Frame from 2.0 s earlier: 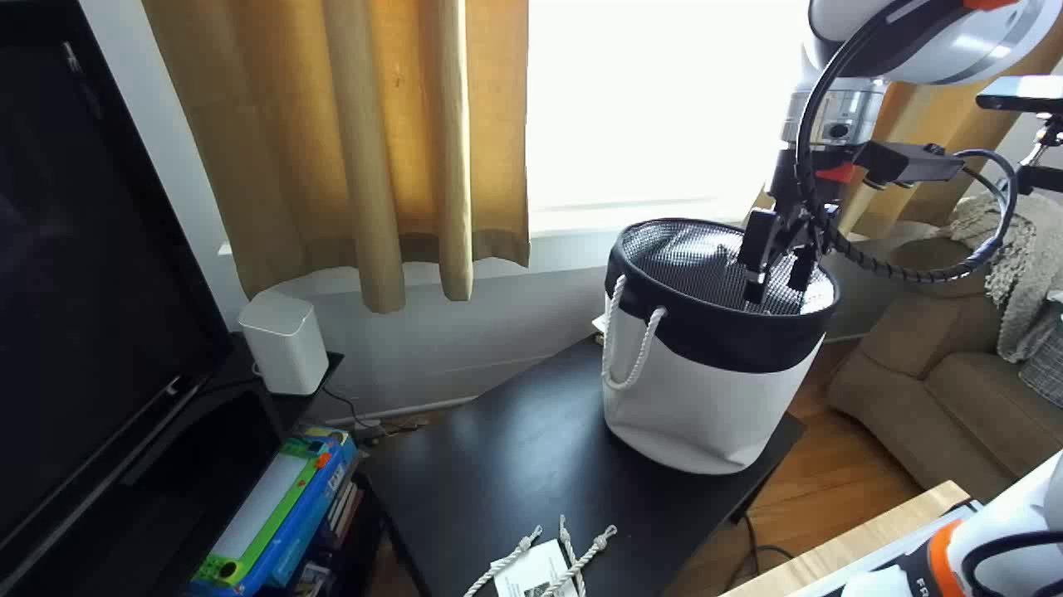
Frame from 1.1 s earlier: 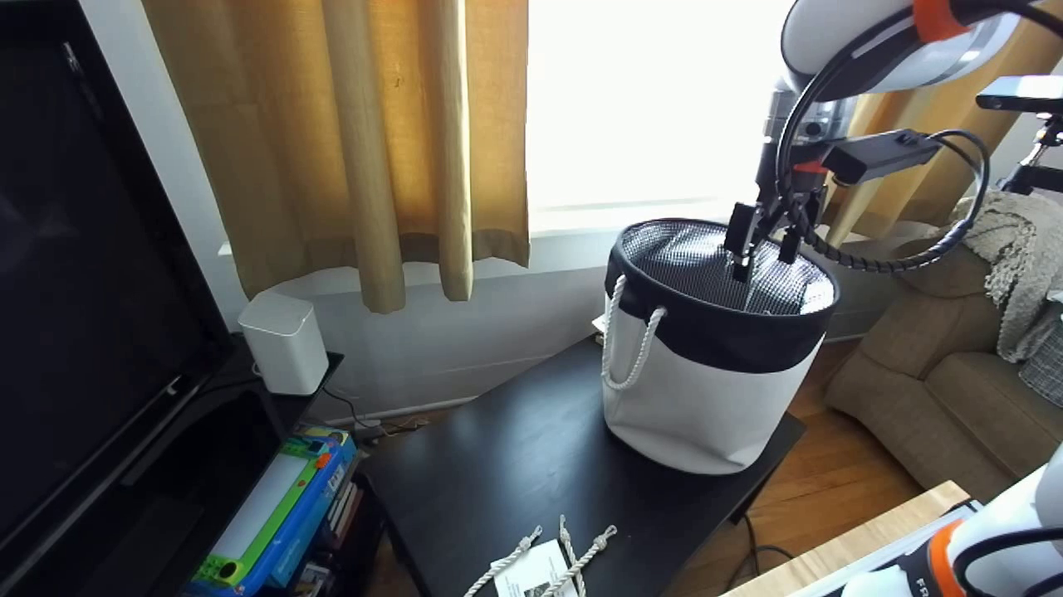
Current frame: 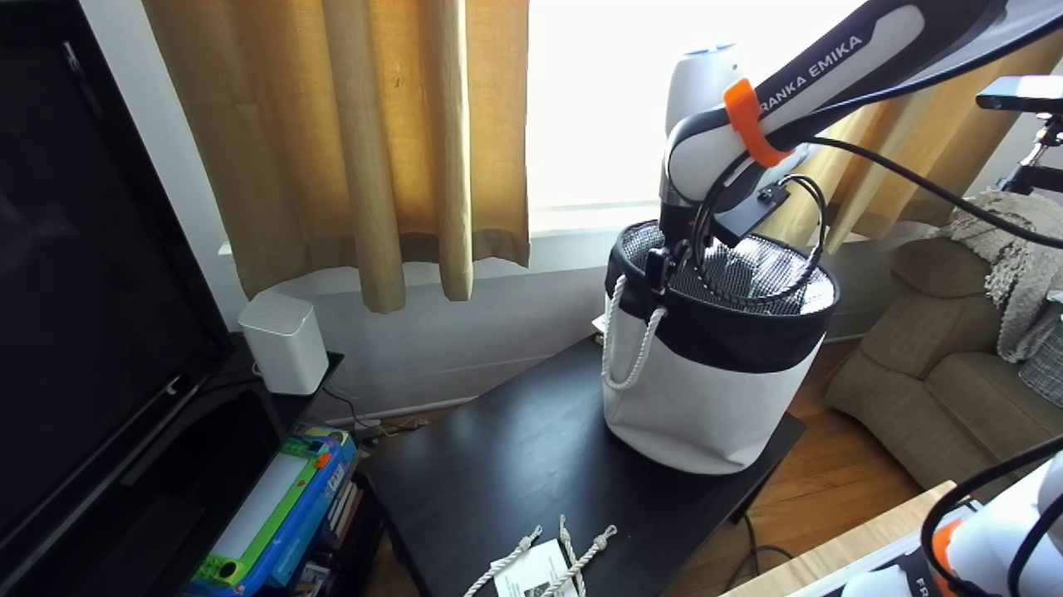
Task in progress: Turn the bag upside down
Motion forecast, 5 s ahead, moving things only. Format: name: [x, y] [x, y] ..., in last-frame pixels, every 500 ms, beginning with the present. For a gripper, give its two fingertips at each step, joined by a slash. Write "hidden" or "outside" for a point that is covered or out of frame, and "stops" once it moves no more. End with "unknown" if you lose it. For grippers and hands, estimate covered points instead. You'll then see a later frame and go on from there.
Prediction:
white fabric bag with black rim: [713, 345] [713, 345] [692, 349] [669, 353] [652, 357] [647, 360] [643, 364] [640, 371] [641, 380] [652, 408] [669, 452]
gripper: [691, 274]/[663, 301] [663, 302]/[646, 317] [617, 328]/[616, 330] [593, 345]/[591, 347] [566, 368]/[563, 370] [566, 363]/[563, 365] [551, 384]/[549, 386] [532, 429]/[529, 431] [528, 458]/[526, 461] [539, 450]/[520, 468] [538, 436]/[506, 464]

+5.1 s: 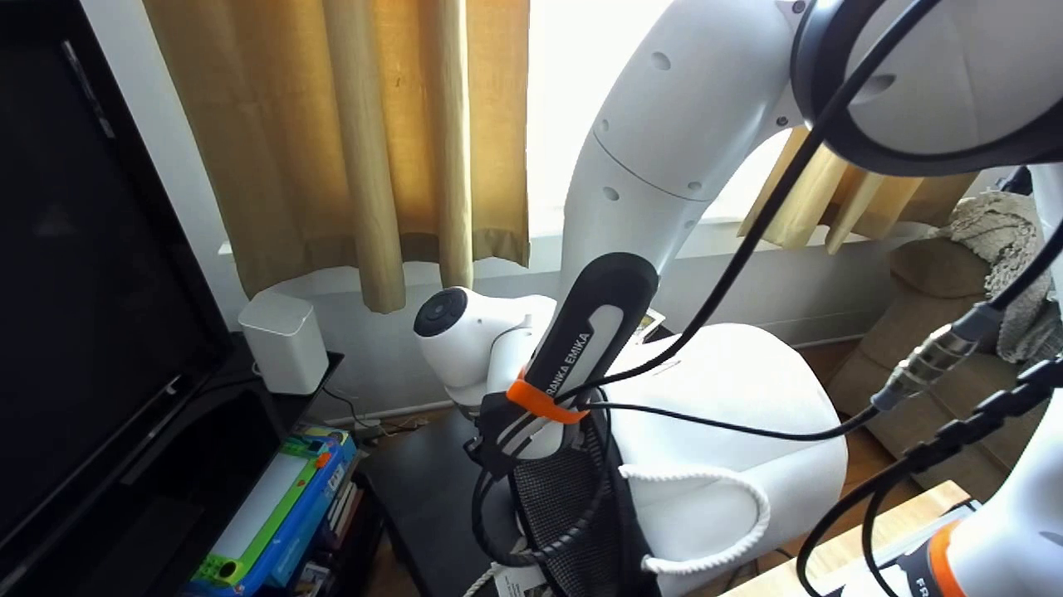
gripper: [536, 437]/[507, 462] [527, 423]/[504, 443] [511, 378]/[470, 410] [522, 315]/[479, 342] [585, 273]/[545, 299] [596, 272]/[556, 298] [684, 256]/[642, 273] [772, 277]/[733, 290] [778, 277]/[740, 290] [807, 306]/[767, 315] [805, 325]/[767, 327]

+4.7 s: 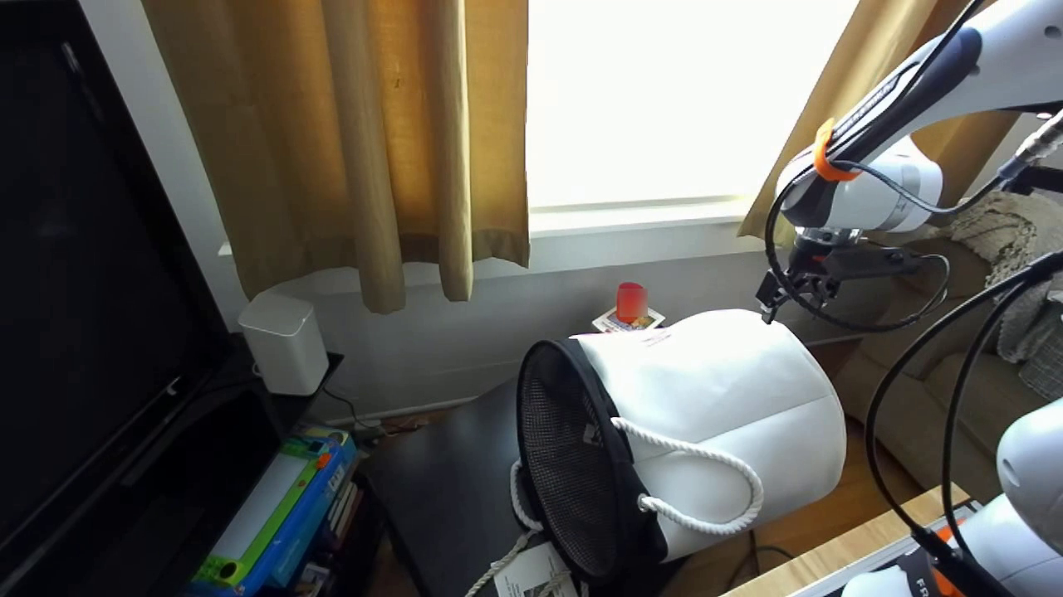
white fabric bag with black rim: [674, 443] [674, 443] [672, 438] [668, 430] [664, 411] [683, 365] [697, 337] [685, 333] [678, 332] [670, 338] [657, 349]
gripper: [807, 316]/[768, 322] [795, 332]/[759, 331] [777, 344]/[747, 341] [754, 334]/[742, 334] [734, 314]/[731, 314] [732, 252]/[729, 254] [724, 224]/[720, 227] [702, 220]/[699, 223] [694, 214]/[691, 217] [692, 203]/[689, 208] [665, 206]/[663, 211]

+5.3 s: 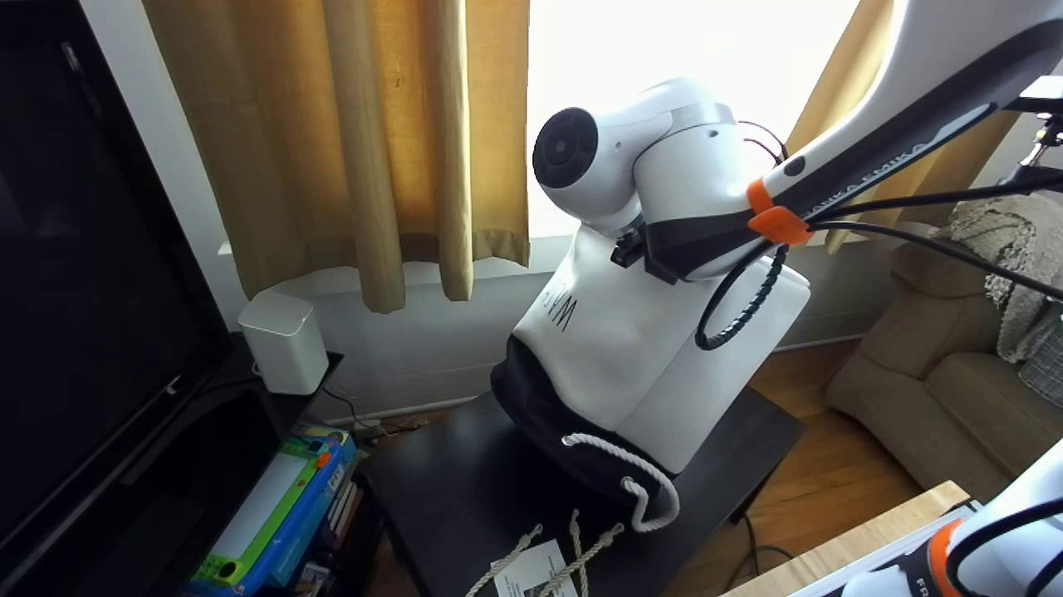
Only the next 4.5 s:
white fabric bag with black rim: [648, 357] [657, 348] [671, 343] [669, 349] [668, 351] [663, 354] [658, 359] [644, 360] stops
gripper: [654, 233]/[651, 238] [656, 224]/[653, 229] [657, 219]/[652, 236] [662, 205]/[649, 253] [656, 204]/[641, 258] [635, 229]/[616, 280] [625, 259]/[599, 304] [613, 259]/[576, 294] [618, 227]/[576, 255] [678, 168]/[632, 197]

